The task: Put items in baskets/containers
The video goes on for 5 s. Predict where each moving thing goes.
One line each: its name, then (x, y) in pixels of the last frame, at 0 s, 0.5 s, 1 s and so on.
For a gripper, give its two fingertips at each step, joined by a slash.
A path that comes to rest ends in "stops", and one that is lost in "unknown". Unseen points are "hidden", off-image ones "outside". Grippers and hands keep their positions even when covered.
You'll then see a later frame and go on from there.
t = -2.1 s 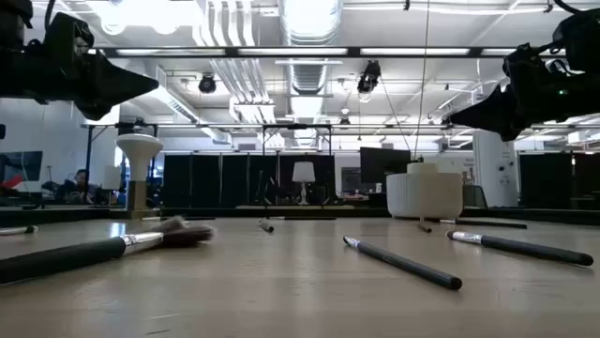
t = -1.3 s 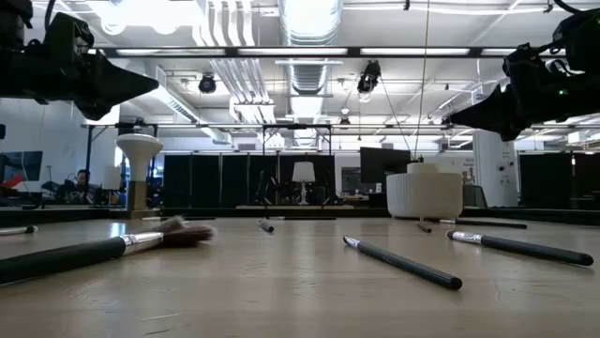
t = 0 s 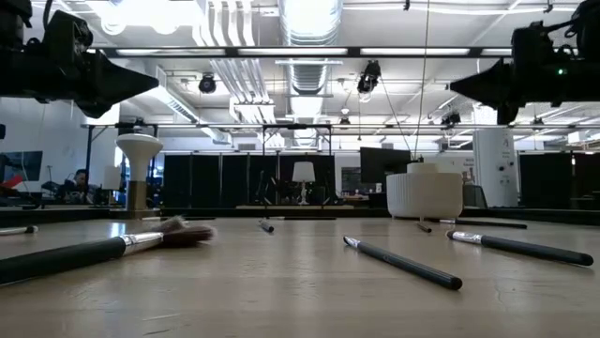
slim black makeup brush: (483, 223) (483, 223) (483, 223) (483, 223) (483, 223) (453, 201) (403, 116) (408, 137) (412, 157) hidden hidden
robot's left gripper: (156, 89)/(156, 89) (156, 75)/(156, 75) (156, 90)/(156, 89) (157, 98)/(157, 98) (158, 99)/(158, 99) (157, 101)/(157, 101) (158, 114)/(160, 106) (159, 115)/(161, 107) (159, 115)/(161, 107) (158, 116)/(161, 108) (162, 111)/(162, 110)
robot's right gripper: (450, 87)/(450, 87) (437, 109)/(437, 109) (438, 171)/(440, 171) (432, 205)/(442, 205) (432, 224)/(439, 224) (421, 194)/(421, 194) (388, 90)/(388, 90) (416, 94)/(416, 94) (411, 130)/(411, 130) (408, 136)/(410, 137) (412, 132)/(417, 133)

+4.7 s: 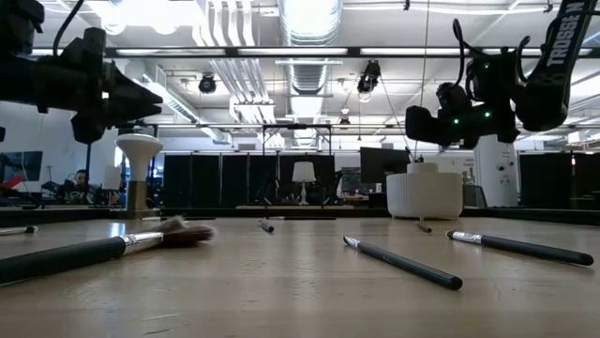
black brush with silver ferrule: (169, 224) (169, 224) (169, 224) (169, 224) (169, 224) (169, 224) (169, 224) (163, 215) (217, 164) (274, 131) (318, 112)
robot's left gripper: (159, 118)/(161, 111) (163, 117)/(163, 117) (149, 151)/(149, 151) (110, 169)/(110, 169) (159, 191)/(176, 186) (175, 209)/(193, 205) (178, 225)/(190, 223) (189, 211)/(189, 211) (244, 127)/(244, 127) (290, 87)/(290, 87) (323, 68)/(323, 68)
robot's right gripper: (408, 136)/(414, 137) (416, 127)/(417, 127) (404, 121)/(404, 121) (388, 127)/(388, 127) (381, 138)/(381, 138) (379, 136)/(379, 136) (379, 136)/(379, 136) (379, 136)/(379, 136) (379, 142)/(379, 142) (358, 118)/(358, 119) (330, 92)/(330, 102)

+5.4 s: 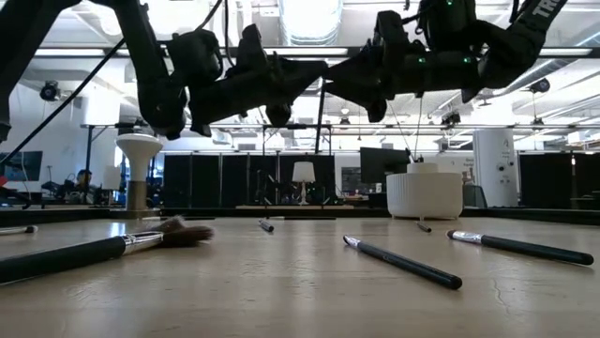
black brush with silver ferrule: (321, 111) (328, 111) (372, 122) (416, 146) (417, 161) (419, 177) hidden hidden hidden hidden hidden
robot's left gripper: (323, 67)/(323, 67) (319, 73)/(319, 73) (288, 98)/(288, 92) (283, 118)/(283, 113) (282, 120)/(283, 114) (282, 123)/(283, 117) (282, 105)/(282, 99) (271, 137)/(272, 135) (185, 150)/(185, 150) (58, 184)/(77, 184) (25, 214)/(47, 215)
robot's right gripper: (322, 77)/(322, 87) (314, 92)/(314, 92) (367, 100)/(367, 100) (405, 131)/(405, 131) (402, 145)/(404, 146) (412, 143)/(417, 144) (412, 128)/(412, 128) (416, 118)/(417, 118) (428, 125)/(428, 125) (431, 128)/(431, 128) (431, 129)/(431, 129)

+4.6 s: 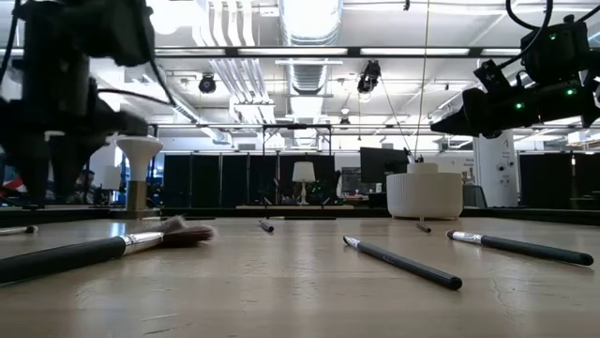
short-bristled black makeup brush: (4, 231) (4, 231) (4, 231) (71, 193) (217, 152) (279, 148) (302, 149) (317, 148) (316, 146) (321, 150) (325, 153)
robot's left gripper: (38, 193)/(59, 194) (20, 220)/(43, 221) (29, 224)/(30, 224) (103, 173)/(103, 173) (252, 114)/(252, 114) (283, 111)/(283, 111) (307, 114)/(307, 114) (311, 103)/(311, 103) (311, 102)/(311, 102) (309, 108)/(309, 107) (290, 109)/(290, 103)
robot's right gripper: (431, 128)/(431, 128) (431, 129)/(431, 129) (431, 129)/(431, 129) (431, 129)/(431, 129) (431, 127)/(431, 127) (421, 119)/(421, 119) (383, 125)/(383, 126) (331, 121)/(332, 128) (309, 122)/(310, 129) (308, 126)/(308, 126) (319, 131)/(319, 132)

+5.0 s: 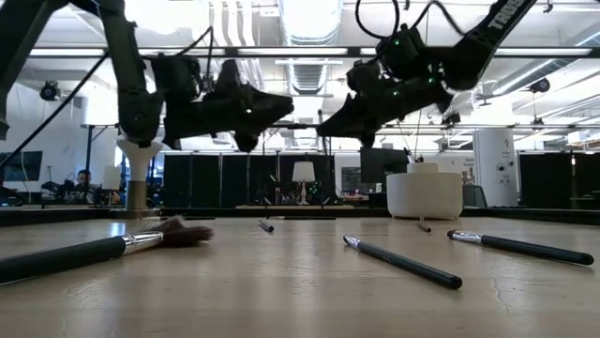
short-bristled black makeup brush: (325, 153) (358, 162) (391, 171) (417, 178) hidden hidden hidden hidden hidden hidden hidden
thin black detail brush: (177, 219) (177, 219) (177, 219) (177, 219) (177, 219) (177, 219) (177, 219) (177, 219) (174, 219) (175, 219) (203, 219)
robot's left gripper: (290, 109)/(290, 103) (284, 108)/(283, 103) (285, 112)/(284, 107) (285, 119)/(284, 114) (291, 132)/(292, 128) (285, 162)/(285, 161) (175, 193)/(176, 193) (150, 210)/(157, 209) (138, 215)/(145, 216) (126, 234)/(127, 234) (179, 205)/(179, 205)
robot's right gripper: (319, 131)/(319, 132) (381, 111)/(382, 111) (407, 137)/(408, 137) (408, 154)/(412, 155) (416, 141)/(419, 142) (415, 134)/(415, 134) (415, 140)/(415, 140) (413, 142)/(413, 142) (411, 140)/(411, 140) (410, 138)/(410, 138) (407, 132)/(407, 132)

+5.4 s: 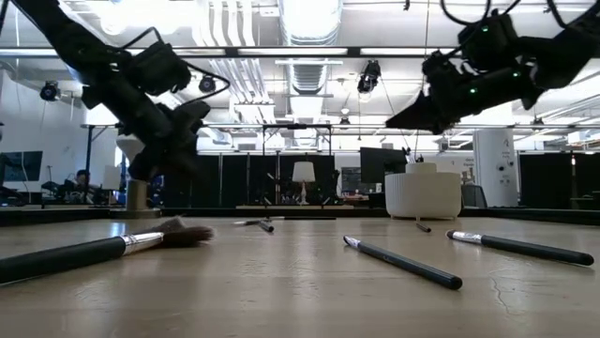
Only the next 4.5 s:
thin black detail brush: (252, 223) (269, 223) (276, 223) (275, 223) (274, 223) (278, 223) (281, 223) (284, 223) (287, 223) (299, 223)
robot's left gripper: (205, 183)/(206, 182) (232, 182)/(241, 175) (260, 212)/(271, 208) (259, 219)/(270, 217) (263, 221)/(274, 218) (246, 220)/(257, 219) (235, 225)/(243, 225) (228, 232)/(228, 232) (240, 193)/(240, 193) (240, 201)/(242, 200)
robot's right gripper: (385, 125)/(385, 125) (369, 144)/(369, 144) (369, 143)/(369, 143) (370, 142)/(370, 142) (370, 142)/(370, 142) (371, 143)/(371, 143) (371, 142)/(371, 142) (371, 143)/(371, 143) (367, 137)/(367, 137) (348, 146)/(349, 148)

